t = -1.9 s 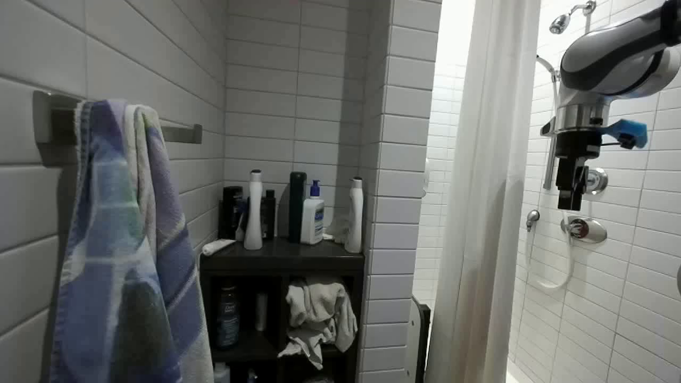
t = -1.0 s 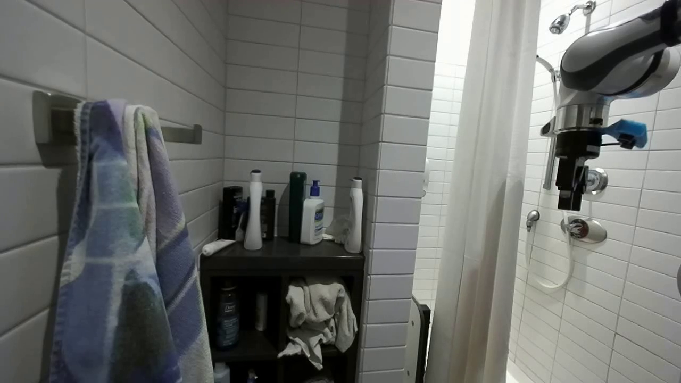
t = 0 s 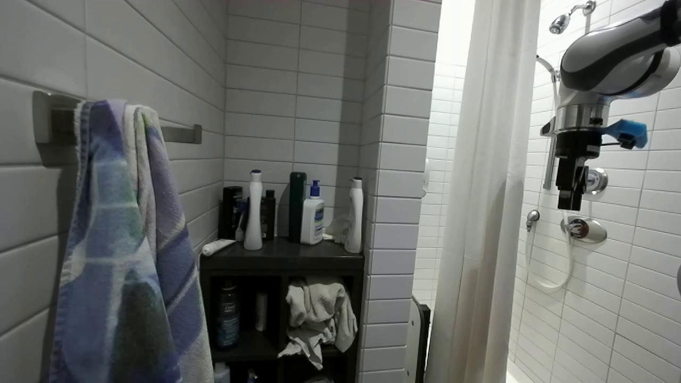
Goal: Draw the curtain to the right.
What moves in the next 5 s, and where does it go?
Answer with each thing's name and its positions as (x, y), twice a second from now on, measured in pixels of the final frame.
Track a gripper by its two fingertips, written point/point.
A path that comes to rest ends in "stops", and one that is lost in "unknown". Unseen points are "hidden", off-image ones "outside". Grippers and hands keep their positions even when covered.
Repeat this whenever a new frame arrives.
gripper: (571, 211)/(563, 210) (571, 211)/(563, 210) (571, 211)/(563, 210) (562, 208)/(551, 204) (544, 188)/(525, 184) (544, 164)/(521, 161) (536, 149)/(513, 146) (529, 147)/(506, 144) (522, 149)/(509, 147) (524, 146)/(524, 146) (539, 148)/(538, 148)

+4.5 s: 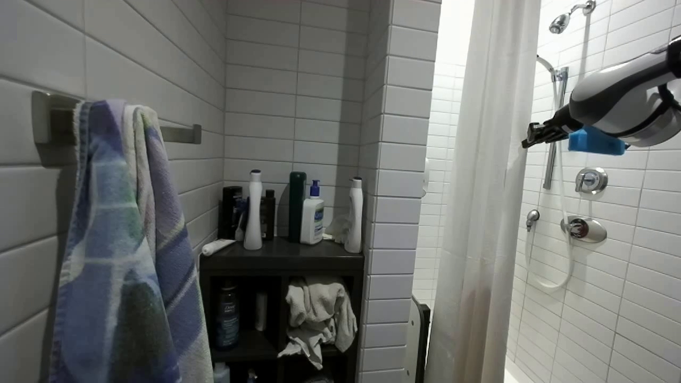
gripper: (523, 146)/(523, 146) (538, 148)/(537, 148) (542, 149)/(541, 149) (533, 154)/(531, 153) (534, 160)/(528, 158) (534, 160)/(528, 158) (530, 155)/(512, 147) (550, 147)/(519, 134) (588, 143)/(554, 129) (566, 141)/(536, 123) (558, 128)/(530, 111)

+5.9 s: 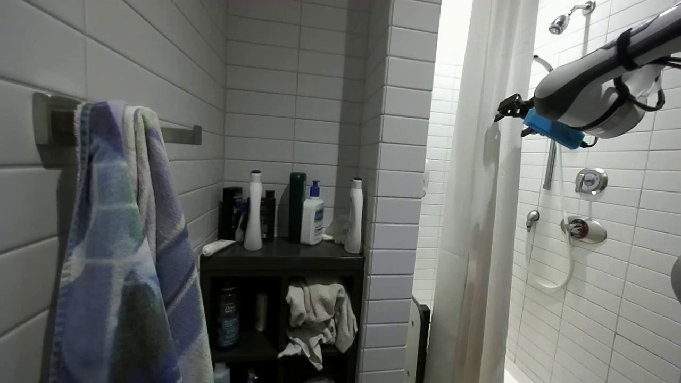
white shower curtain: (483, 189) (496, 190) (509, 190) (524, 191) (542, 187) (558, 183) stops
gripper: (521, 133)/(496, 119) (518, 128)/(507, 122) (549, 124)/(548, 124) (581, 123)/(580, 123) (615, 130)/(615, 130) (636, 135)/(636, 134) (652, 137)/(651, 137) (658, 142)/(656, 140) (660, 153)/(653, 148) (660, 153)/(653, 148) outside

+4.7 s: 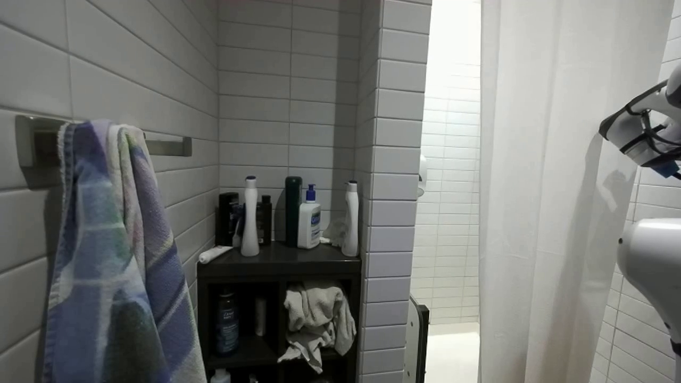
gripper: (666, 155)/(654, 148) outside outside outside/(671, 152) outside/(659, 141) (663, 149)/(631, 138) (660, 146)/(628, 136) (669, 142)/(636, 131) (667, 136)/(635, 124) (636, 132)/(607, 125) (615, 129)/(588, 123)

